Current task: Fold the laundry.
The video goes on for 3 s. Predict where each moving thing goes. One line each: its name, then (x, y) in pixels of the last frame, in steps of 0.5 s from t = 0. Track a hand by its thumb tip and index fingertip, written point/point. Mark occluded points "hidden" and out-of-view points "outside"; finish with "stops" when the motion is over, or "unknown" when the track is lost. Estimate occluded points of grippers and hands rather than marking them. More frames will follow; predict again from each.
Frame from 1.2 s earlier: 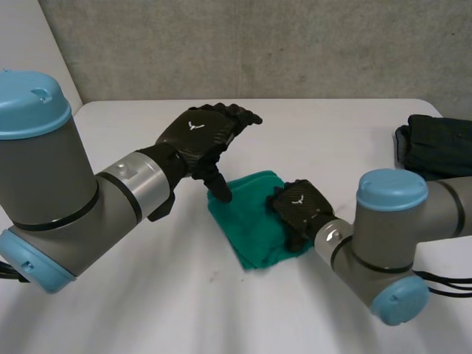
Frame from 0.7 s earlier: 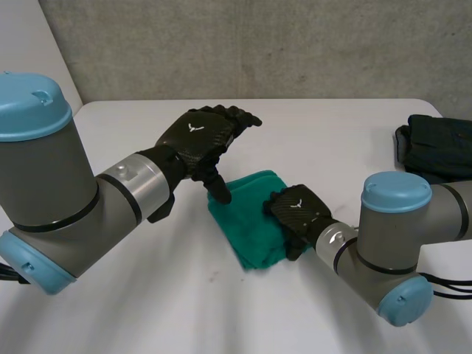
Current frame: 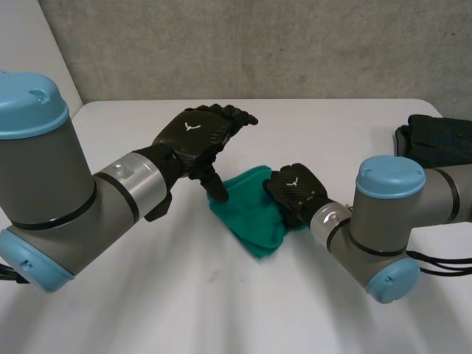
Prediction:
folded green cloth: (257, 211) (283, 206) (343, 178) (389, 159) (452, 132) (453, 140) (453, 145)
left black-gloved robot hand: (223, 198)/(255, 122) (222, 201)/(254, 126) (219, 207)/(249, 132) (215, 212)/(243, 138) (214, 214)/(242, 140) (206, 200)/(230, 124) (189, 170)/(206, 88)
right black-gloved robot hand: (290, 223)/(266, 187) (315, 214)/(287, 182) (372, 162)/(342, 133) (381, 163)/(351, 139) outside outside outside

